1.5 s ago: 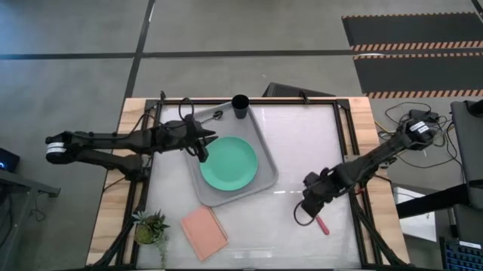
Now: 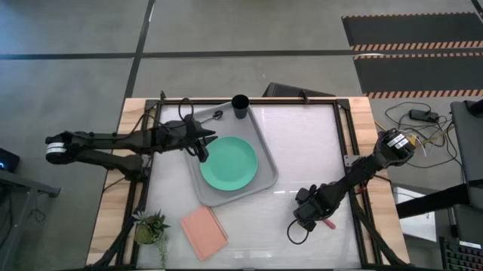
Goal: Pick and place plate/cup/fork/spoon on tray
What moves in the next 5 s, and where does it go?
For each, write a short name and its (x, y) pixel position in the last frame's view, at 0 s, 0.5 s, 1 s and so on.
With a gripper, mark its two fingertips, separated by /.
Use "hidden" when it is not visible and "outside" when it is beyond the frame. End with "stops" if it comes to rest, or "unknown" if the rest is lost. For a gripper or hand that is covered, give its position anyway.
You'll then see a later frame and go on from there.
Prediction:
fork with pink handle: (319, 216) (298, 197) (277, 178) (267, 168) (259, 159) (253, 152) (253, 152) (252, 150) (251, 150) (246, 155) (239, 160)
robot's left gripper: (215, 132)/(217, 135) (217, 131)/(218, 134) (227, 135)/(228, 138) (241, 148)/(241, 151) (246, 153)/(246, 157) (249, 154)/(249, 157) (250, 154)/(250, 158) (250, 149)/(251, 157) (250, 146)/(251, 153) (250, 153)/(251, 154) (244, 165)/(244, 165)
robot's right gripper: (312, 214)/(312, 214) (298, 201)/(298, 200) (277, 174)/(277, 173) (259, 160)/(260, 159) (253, 152)/(253, 151) (251, 151)/(251, 151) (250, 151)/(251, 150) (252, 146)/(252, 146) (247, 147)/(247, 146) (244, 149)/(245, 146) (250, 161)/(253, 151)

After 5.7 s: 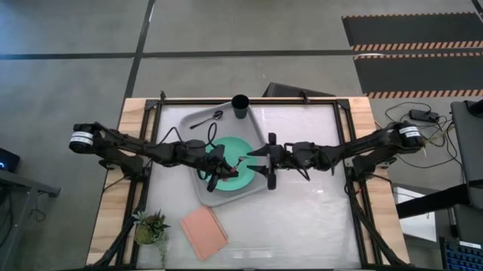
fork with pink handle: (235, 167) (235, 167) (240, 164) (247, 160) (255, 154) (258, 151) (258, 151) (258, 151) (258, 150) (242, 145) (218, 137)
robot's left gripper: (238, 174)/(238, 174) (238, 174)/(238, 174) (238, 173)/(238, 174) (234, 156)/(234, 163) (240, 150)/(242, 158) (252, 142)/(256, 153) (257, 143)/(261, 153) (259, 146)/(261, 150) (260, 147)/(261, 148) (251, 147)/(251, 148) (217, 136)/(217, 137)
robot's right gripper: (247, 165)/(247, 154) (234, 165)/(234, 156) (233, 160)/(233, 160) (239, 151)/(239, 151) (252, 135)/(253, 135) (257, 129)/(257, 129) (257, 129)/(257, 129) (257, 129)/(257, 129) (256, 130)/(257, 130) (257, 131)/(261, 127) (272, 129)/(276, 124)

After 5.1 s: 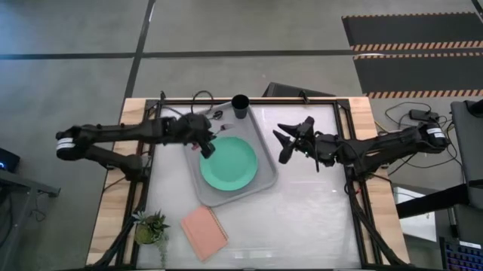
robot's left gripper: (214, 134)/(215, 135) (208, 130)/(209, 130) (208, 130)/(209, 131) (211, 130)/(212, 131) (211, 131)/(212, 132) (205, 140)/(206, 141) (203, 137)/(204, 139) (200, 136)/(201, 137) (197, 136)/(198, 137) (209, 126)/(210, 127) (213, 120)/(213, 120)

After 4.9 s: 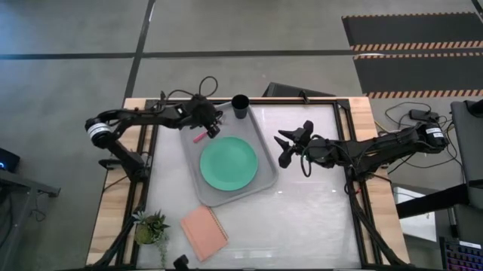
robot's left gripper: (216, 119)/(216, 119) (212, 124)/(212, 124) (215, 126)/(215, 126) (208, 128)/(208, 128) (203, 141)/(203, 141) (197, 140)/(197, 140) (197, 137)/(197, 137) (206, 134)/(206, 134) (207, 152)/(207, 152) (196, 158)/(196, 158) (188, 160)/(188, 160)
robot's right gripper: (274, 136)/(277, 132) (274, 137)/(278, 132) (274, 137)/(278, 132) (274, 137)/(278, 132) (274, 137)/(278, 132) (274, 137)/(278, 132) (274, 137)/(278, 132) (273, 146)/(275, 141) (287, 149)/(288, 143) (298, 151)/(300, 147) (304, 150)/(304, 149)

